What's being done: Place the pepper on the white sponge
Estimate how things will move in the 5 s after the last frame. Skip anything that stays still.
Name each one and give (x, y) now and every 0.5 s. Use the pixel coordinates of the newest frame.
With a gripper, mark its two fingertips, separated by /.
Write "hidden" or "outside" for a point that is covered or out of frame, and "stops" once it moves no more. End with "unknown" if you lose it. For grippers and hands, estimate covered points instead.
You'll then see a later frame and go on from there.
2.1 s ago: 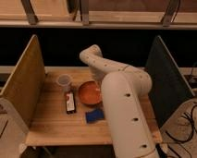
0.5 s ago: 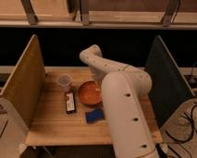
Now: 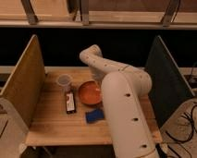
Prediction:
robot's right gripper: (101, 90)/(107, 87) (94, 84)/(100, 79) (98, 85)/(103, 82) (104, 88)/(111, 86) (114, 93)/(120, 92) (117, 99)/(121, 98) (117, 99)/(122, 98) (114, 104)/(119, 103) (115, 107)/(119, 106) (115, 105)/(120, 104) (114, 105)/(120, 104)

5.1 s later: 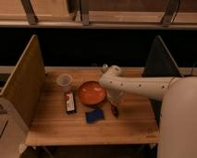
dark red pepper: (114, 108) (114, 108) (114, 108) (114, 108) (114, 108) (115, 108) (114, 107) (110, 107) (100, 110) (95, 113) (94, 114)
robot's right gripper: (113, 105)/(121, 103) (108, 106)/(126, 102) (108, 107)/(127, 102) (108, 111)/(126, 106) (109, 112)/(123, 108) (114, 111)/(117, 110) (115, 110)/(116, 110) (111, 107)/(112, 106) (101, 112)/(102, 111) (94, 116)/(95, 115) (93, 118)/(96, 116)

